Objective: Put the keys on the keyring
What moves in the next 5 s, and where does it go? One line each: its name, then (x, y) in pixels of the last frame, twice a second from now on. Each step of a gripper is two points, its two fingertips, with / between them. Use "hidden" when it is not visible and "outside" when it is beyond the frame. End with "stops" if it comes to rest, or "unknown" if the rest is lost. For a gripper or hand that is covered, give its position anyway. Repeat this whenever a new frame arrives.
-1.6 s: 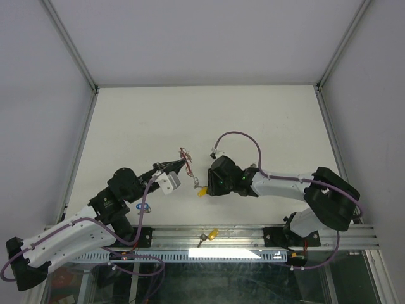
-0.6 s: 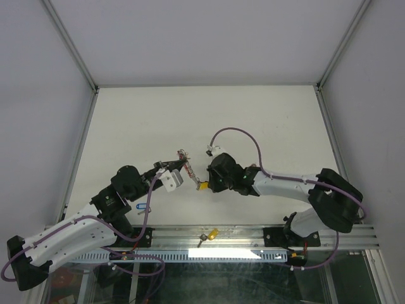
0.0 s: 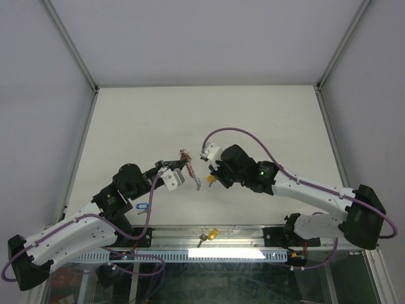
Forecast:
metal keyring with red handle and small rings: (189, 166) (190, 167) (190, 168) (189, 167) (189, 167) (189, 167) (190, 167) (191, 168) (196, 171) (202, 173) (203, 173)
key with yellow tag: (211, 181) (210, 185) (209, 189) (208, 198) (207, 194) (208, 194) (212, 194) (215, 193) (215, 181) (212, 170) (212, 170)
robot's left gripper: (187, 159)/(188, 160) (188, 161)/(188, 161) (189, 161)/(189, 162) (188, 160)/(188, 161) (188, 160)/(189, 161) (188, 160)/(189, 161) (188, 160)/(189, 161) (189, 161)/(190, 162) (194, 165)/(194, 166) (203, 167)/(203, 168) (203, 166)/(204, 167)
robot's right gripper: (215, 177)/(215, 177) (216, 185)/(216, 185) (213, 183)/(213, 183) (211, 199)/(211, 199) (213, 194)/(215, 192) (214, 197)/(218, 195) (212, 197)/(215, 196) (215, 195)/(215, 195) (217, 179)/(217, 179) (214, 169)/(214, 169) (215, 168)/(215, 168)

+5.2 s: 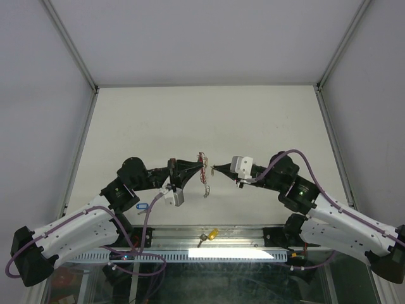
key with yellow tag: (213, 170) (207, 167) (206, 164) (206, 162) (206, 161) (206, 161) (205, 161) (204, 162) (206, 163) (208, 186) (207, 194)
robot's right gripper: (213, 168)/(213, 168) (208, 170)/(208, 170) (205, 167)/(205, 167) (205, 167)/(205, 167) (207, 165)/(207, 165) (207, 164)/(207, 164) (205, 163)/(205, 163) (207, 162)/(207, 162) (208, 163)/(208, 163) (209, 164)/(209, 164) (211, 167)/(213, 162)

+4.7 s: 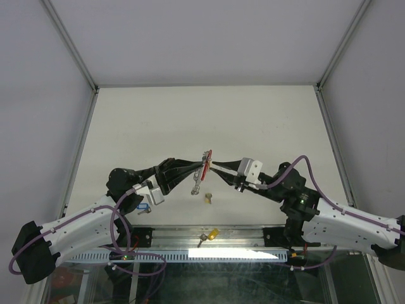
metal keyring with red handle and small rings: (203, 170) (205, 172) (206, 175) (208, 178) (208, 180) (210, 182) (214, 188) (216, 187) (215, 185) stops
key with yellow tag: (208, 198) (207, 191) (205, 184) (203, 177) stops
robot's left gripper: (203, 163)/(203, 165) (203, 162)/(204, 163) (207, 164)/(207, 165) (208, 171)/(209, 172) (209, 173)/(209, 174) (210, 161)/(211, 170) (210, 167)/(210, 175) (215, 172)/(214, 179) (217, 174)/(216, 179) stops
robot's right gripper: (210, 167)/(211, 163) (213, 167)/(215, 162) (213, 170)/(215, 165) (209, 176)/(210, 170) (208, 175)/(208, 175) (213, 172)/(213, 172) (219, 177)/(219, 177) (218, 176)/(218, 176) (217, 174)/(217, 174) stops

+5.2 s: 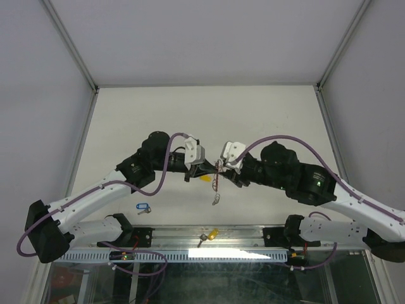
metal keyring with red handle and small rings: (217, 179) (204, 169) (191, 160) (188, 157) (188, 155) (183, 156) (185, 157) (187, 157) (187, 157) (189, 157) (200, 150)
key with red tag: hidden hidden (254, 169) (254, 169) (254, 169) (254, 169) (254, 169) (253, 166) (250, 158) (245, 150) (232, 147)
robot's left gripper: (218, 170)/(218, 171) (196, 149)/(197, 150) (187, 147)/(187, 147) (182, 148)/(183, 148) (183, 146)/(184, 147) (182, 146)/(182, 146) (184, 147)/(184, 148) (184, 147)/(185, 148) (184, 147)/(185, 148) (188, 148)/(188, 148) (200, 138)/(201, 139)
robot's right gripper: (219, 171)/(223, 161) (241, 141)/(249, 137) (230, 161)/(237, 159) (243, 157)/(250, 157) (253, 161)/(259, 162) (253, 166)/(257, 167) (252, 162)/(257, 163) (253, 162)/(257, 163) (254, 162)/(254, 162) (246, 147)/(246, 147) (227, 141)/(227, 141)

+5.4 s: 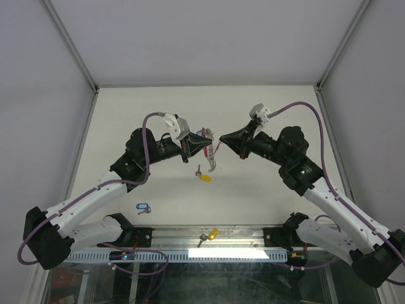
metal keyring with red handle and small rings: (209, 148) (214, 149) (218, 150) (220, 149) stops
key with red tag: (218, 145) (232, 143) (226, 143) (223, 143) (222, 142) (222, 141) (223, 139) stops
robot's left gripper: (211, 141)/(212, 141) (215, 146)/(216, 147) (215, 142)/(215, 143) (217, 138)/(218, 138) stops
robot's right gripper: (221, 136)/(221, 136) (236, 133)/(236, 133) (226, 137)/(226, 137) (222, 137)/(222, 137) (221, 135)/(221, 135) (221, 134)/(221, 134) (222, 132)/(222, 132) stops

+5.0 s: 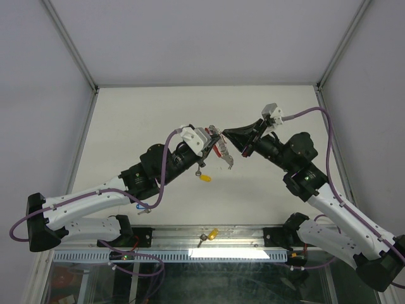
metal keyring with red handle and small rings: (221, 146) (221, 148) (221, 150) (217, 153) (219, 166) (221, 169) (221, 169) (222, 169) (223, 172) (226, 176) (228, 181)
key with red tag: (223, 136) (224, 139) (226, 145) (223, 153) (224, 164) (225, 167) (225, 168) (224, 169) (225, 171) (228, 172) (230, 174)
robot's left gripper: (220, 136)/(221, 137) (220, 136)/(221, 137) (222, 139)/(222, 140) (217, 144)/(217, 146) (221, 161)/(221, 162) (223, 161)/(223, 162) (222, 161)/(222, 162) (222, 163)/(222, 164) (222, 160)/(222, 164) (220, 154)/(220, 161) (220, 158)/(221, 167)
robot's right gripper: (224, 130)/(224, 130) (225, 132)/(227, 131) (229, 137)/(233, 131) (227, 152)/(229, 145) (226, 162)/(226, 155) (226, 167)/(225, 160) (222, 167)/(222, 162) (222, 165)/(221, 164) (222, 164)/(222, 164) (226, 164)/(226, 164) (233, 170)/(233, 170)

